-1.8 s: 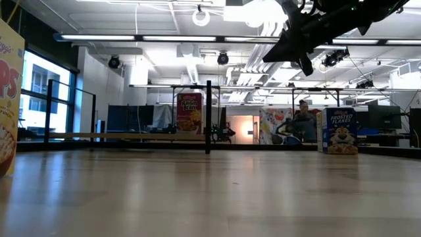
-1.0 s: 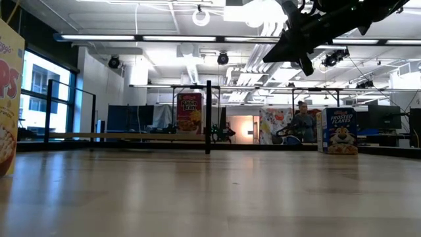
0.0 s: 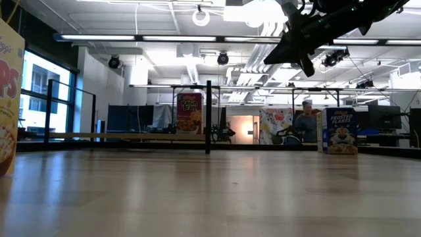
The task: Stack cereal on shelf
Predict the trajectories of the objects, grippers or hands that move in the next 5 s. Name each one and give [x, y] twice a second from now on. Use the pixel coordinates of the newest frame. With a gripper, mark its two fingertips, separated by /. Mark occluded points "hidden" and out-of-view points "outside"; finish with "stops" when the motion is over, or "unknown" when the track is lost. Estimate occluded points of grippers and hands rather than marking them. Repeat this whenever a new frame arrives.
red Raisin Bran box: hidden hidden hidden [187, 100] [187, 110] stops
robot's left gripper: outside [167, 29]/[162, 26] [185, 84]/[183, 81] [191, 88]/[190, 85] [192, 97]/[191, 96] [188, 100]/[187, 100] [189, 101]/[188, 100] [190, 100]/[188, 99] [196, 88]/[195, 87] [196, 55]/[199, 51] outside
robot's right gripper: [264, 62]/[264, 62] [264, 63]/[264, 63] [266, 65]/[266, 65] [267, 67]/[267, 67] [267, 68]/[268, 68] [267, 68]/[268, 68] [267, 68]/[268, 68] [268, 68]/[268, 68] [267, 68]/[268, 68] [263, 60]/[263, 60] [255, 36]/[260, 53]

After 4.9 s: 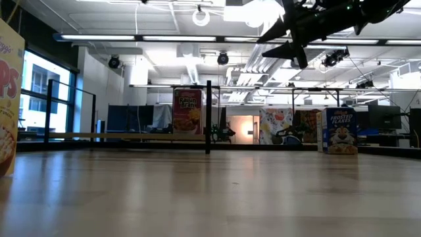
robot's right gripper: [257, 42]/[262, 55] outside/[254, 25] outside/[254, 22] [252, 10]/[256, 34] [253, 20]/[257, 43] [253, 20]/[256, 43] [253, 22]/[257, 45] [253, 22]/[257, 45] [253, 24]/[257, 47] stops

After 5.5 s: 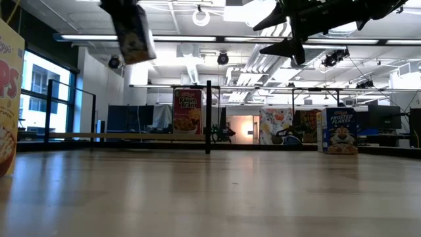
blue Frosted Flakes box: [134, 35] [149, 97] [146, 107] [146, 111] stops
robot's left gripper: [138, 31]/[133, 30] [153, 91]/[151, 91] [149, 101]/[147, 101] [151, 109]/[149, 109] [151, 110]/[148, 109] [155, 99]/[153, 98] [171, 76]/[173, 71] [187, 29]/[191, 18] outside outside outside
robot's right gripper: [253, 29]/[259, 51] [253, 29]/[260, 52] [256, 40]/[263, 62] [258, 48]/[267, 69] [258, 49]/[267, 69] [258, 48]/[267, 69] [257, 44]/[266, 64] [294, 61]/[307, 68] [325, 91]/[332, 93] [334, 106]/[335, 107] [337, 116]/[338, 117]

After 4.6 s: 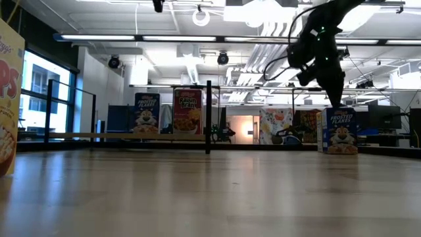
blue Frosted Flakes box: [340, 131] [340, 131] [339, 131] [332, 117] [257, 38] [239, 14] [230, 13] [241, 7] [230, 3] [230, 4] [226, 6]
robot's left gripper: outside outside outside outside outside outside [210, 27]/outside [210, 38]/[209, 7] [213, 21]/outside [219, 8]/outside [228, 21]/outside
robot's right gripper: [335, 109]/[337, 109] [337, 117]/[338, 118] [338, 118]/[338, 119] [333, 100]/[334, 105] [266, 21]/[267, 35] outside/[246, 13] outside/[231, 10] outside/[231, 3] outside outside outside

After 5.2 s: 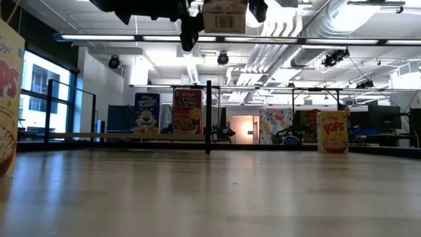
blue Frosted Flakes box: [225, 7] [209, 20] [175, 42] [138, 72] [131, 92] [140, 101] [142, 105] [143, 107] stops
robot's left gripper: [227, 20]/outside [223, 28]/[223, 10] [174, 42]/[177, 29] [131, 94]/[136, 88] [129, 102]/[133, 98] [135, 108]/[139, 105] [140, 116]/[145, 114] [138, 119]/[145, 117] [137, 113]/[144, 110] [128, 111]/[134, 107] [114, 123]/[119, 116]
robot's right gripper: outside outside outside/[260, 7] outside/[253, 13] [249, 1]/[255, 18] stops

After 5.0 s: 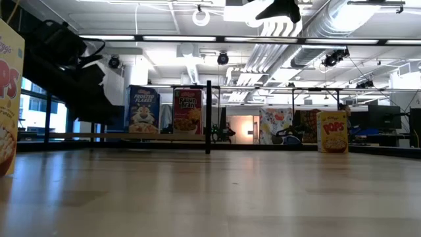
robot's left gripper: [114, 123]/[119, 116] [126, 103]/[126, 103] [131, 103]/[131, 103] [132, 108]/[132, 108] [130, 109]/[130, 109] [138, 69]/[138, 68] outside outside outside [13, 48]/outside [33, 64]/outside
robot's right gripper: [248, 1]/[255, 18] [248, 1]/[255, 18] [248, 3]/[255, 19] [248, 3]/[255, 19] [249, 3]/[255, 19] [248, 2]/[255, 18] [248, 2]/[255, 19] [248, 0]/[255, 18] [253, 7]/[259, 23] [258, 14]/[263, 29] [258, 15]/[263, 29]

